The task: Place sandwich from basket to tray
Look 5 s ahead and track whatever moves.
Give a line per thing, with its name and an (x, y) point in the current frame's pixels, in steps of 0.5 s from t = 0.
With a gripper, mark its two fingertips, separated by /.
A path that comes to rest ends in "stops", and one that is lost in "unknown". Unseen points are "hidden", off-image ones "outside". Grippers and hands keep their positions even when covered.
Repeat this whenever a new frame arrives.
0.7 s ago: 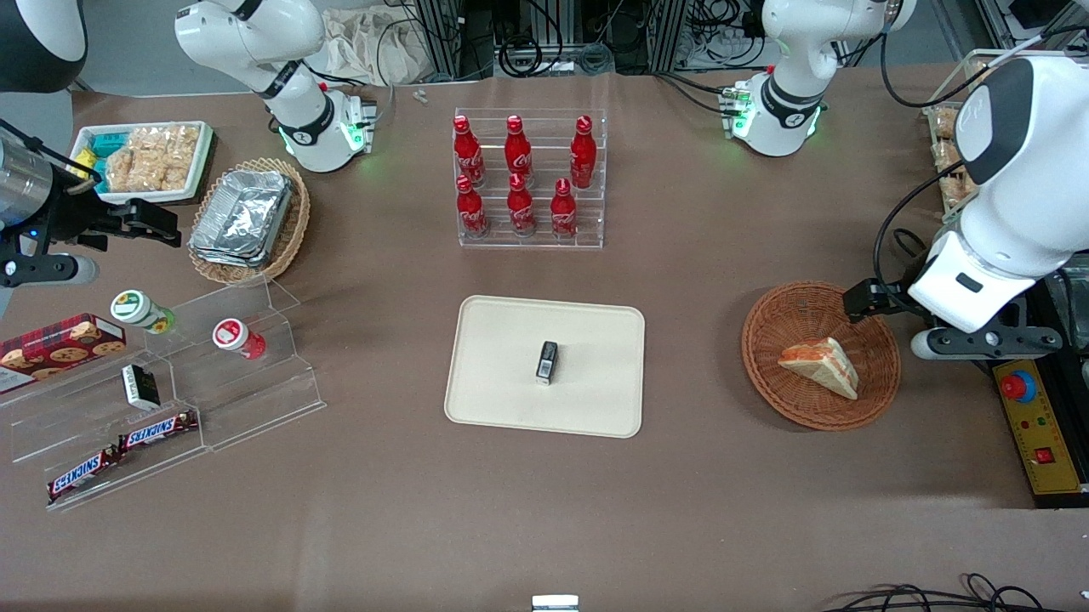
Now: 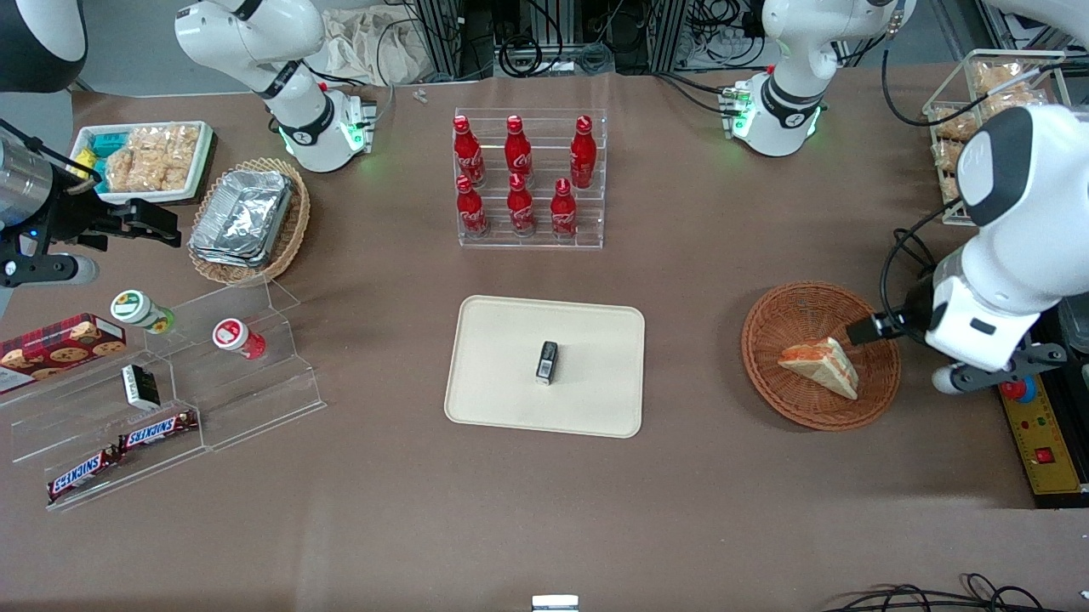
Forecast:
wrapped triangular sandwich: (824, 364) (824, 364) (824, 364) (824, 364) (824, 364) (842, 373) (798, 370) (696, 350) hidden hidden hidden
gripper: (857, 352)/(917, 335) (843, 390)/(873, 349) (847, 395)/(865, 350) (836, 382)/(854, 340) (832, 383)/(842, 349) (841, 391)/(845, 376) (851, 390)/(859, 382) (702, 348)/(713, 345) (632, 369)/(642, 369) (621, 381)/(630, 381) (616, 384)/(638, 386)

